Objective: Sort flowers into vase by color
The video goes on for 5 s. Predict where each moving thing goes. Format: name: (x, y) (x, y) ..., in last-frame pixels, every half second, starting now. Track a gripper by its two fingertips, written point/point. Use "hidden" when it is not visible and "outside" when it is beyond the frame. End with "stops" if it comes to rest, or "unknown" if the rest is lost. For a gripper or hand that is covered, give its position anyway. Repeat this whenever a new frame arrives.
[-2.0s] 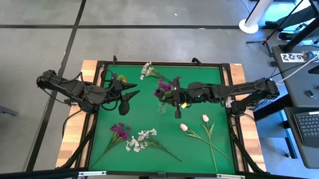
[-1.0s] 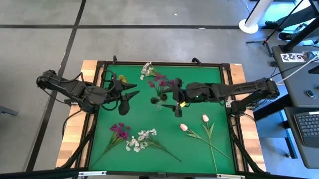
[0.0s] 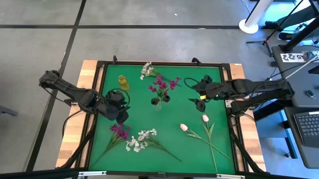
pink tulip: (202, 140) (202, 140) (202, 140) (202, 140) (202, 140) (203, 139) (194, 136) (173, 123) (161, 115) stops
robot's left gripper: (127, 104)/(130, 108) (131, 112)/(133, 116) (135, 110)/(137, 114) (139, 114)/(139, 118) (139, 114)/(140, 118) (140, 114)/(140, 117) (140, 118)/(139, 122) (138, 119)/(136, 124) (153, 127)/(152, 136) (162, 121)/(162, 129) (163, 120)/(163, 127)
robot's right gripper: (189, 99)/(192, 87) (194, 119)/(197, 109) (196, 138)/(198, 127) (194, 141)/(197, 131) (195, 138)/(197, 131) (195, 136)/(195, 136) (186, 135)/(186, 135) (169, 123)/(169, 123) (159, 118)/(159, 118) stops

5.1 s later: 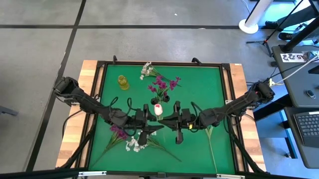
pink tulip: (159, 115) (154, 116) (148, 117) (132, 92) (126, 73) (125, 61) (116, 54) (114, 55) (116, 56) (117, 58) (118, 61)
robot's left gripper: (163, 120)/(163, 126) (162, 125)/(162, 125) (151, 124)/(151, 124) (129, 96)/(129, 96) (121, 73)/(121, 73) (132, 67)/(132, 67) (117, 58)/(117, 58) (116, 58)/(116, 58) (118, 58)/(118, 58) (119, 60)/(119, 60) (120, 62)/(120, 62)
robot's right gripper: (158, 120)/(158, 120) (158, 120)/(158, 119) (162, 135)/(160, 122) (177, 132)/(178, 117) (187, 125)/(190, 113) stops

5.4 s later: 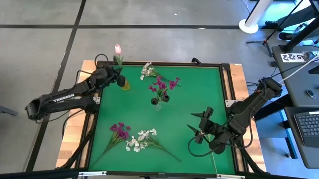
purple flower bunch: (113, 141) (113, 141) (113, 141) (113, 141) (113, 141) (113, 141) (113, 140) (113, 138) (113, 136) (114, 133) (119, 127)
robot's left gripper: (122, 68)/(122, 68) (121, 69)/(123, 70) (116, 66)/(121, 69) (113, 82)/(117, 85) (123, 95)/(123, 100) (126, 115)/(127, 120) (115, 130)/(118, 136) (107, 139)/(110, 145) (110, 138)/(113, 143) (109, 133)/(111, 135) (118, 127)/(118, 127)

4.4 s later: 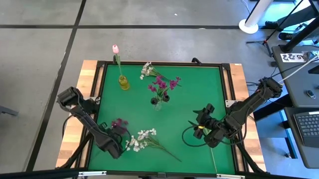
purple flower bunch: (113, 135) (117, 127) (128, 130) (139, 133) (150, 135) (164, 131) (171, 128) (172, 125) (177, 116) (185, 105) (193, 95)
robot's left gripper: (110, 135)/(112, 138) (113, 127)/(113, 127) (128, 119)/(128, 119) (131, 130)/(131, 130) (149, 139)/(149, 139) (163, 134)/(163, 134) (165, 133)/(165, 133) (164, 127)/(165, 131) (135, 112)/(137, 120) (124, 101)/(128, 106) (130, 104)/(133, 108)
robot's right gripper: (189, 121)/(193, 112) (189, 123)/(193, 114) (186, 122)/(190, 113) (175, 137)/(176, 124) (166, 142)/(164, 130) (166, 143)/(163, 130) (165, 138)/(163, 128) (164, 131)/(163, 130) (171, 119)/(171, 118) (181, 110)/(181, 109) (183, 100)/(183, 99)

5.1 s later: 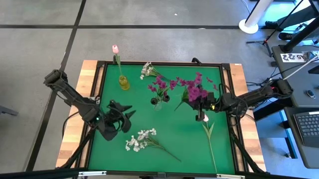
purple flower bunch: (194, 92) (185, 92) (177, 91) (174, 90) (171, 90) (167, 91) (166, 95) stops
robot's left gripper: (133, 107)/(136, 111) (145, 114)/(146, 119) (139, 106)/(140, 111) (133, 102)/(132, 107) stops
robot's right gripper: (183, 99)/(183, 99) (178, 93)/(178, 92) (167, 93)/(167, 93) (166, 93)/(166, 92) (164, 92)/(164, 92) (161, 93)/(162, 93) (160, 96)/(161, 94) (160, 103)/(161, 94) (162, 101)/(164, 91) (162, 101)/(165, 90) (165, 102)/(168, 91)

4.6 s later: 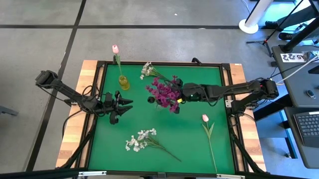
white flower bunch: (157, 74) (157, 74) (157, 74) (157, 74) (157, 74) (157, 74) (157, 74) (157, 74) (157, 74) (157, 74) (163, 62)
robot's right gripper: (163, 101)/(165, 90) (166, 101)/(168, 91) (166, 100)/(169, 90) (171, 99)/(174, 89) (181, 96)/(184, 86) (186, 95)/(190, 87) (181, 85)/(187, 79) (172, 81)/(177, 75) (173, 83)/(178, 77) (177, 83)/(178, 82) (179, 78)/(179, 78)

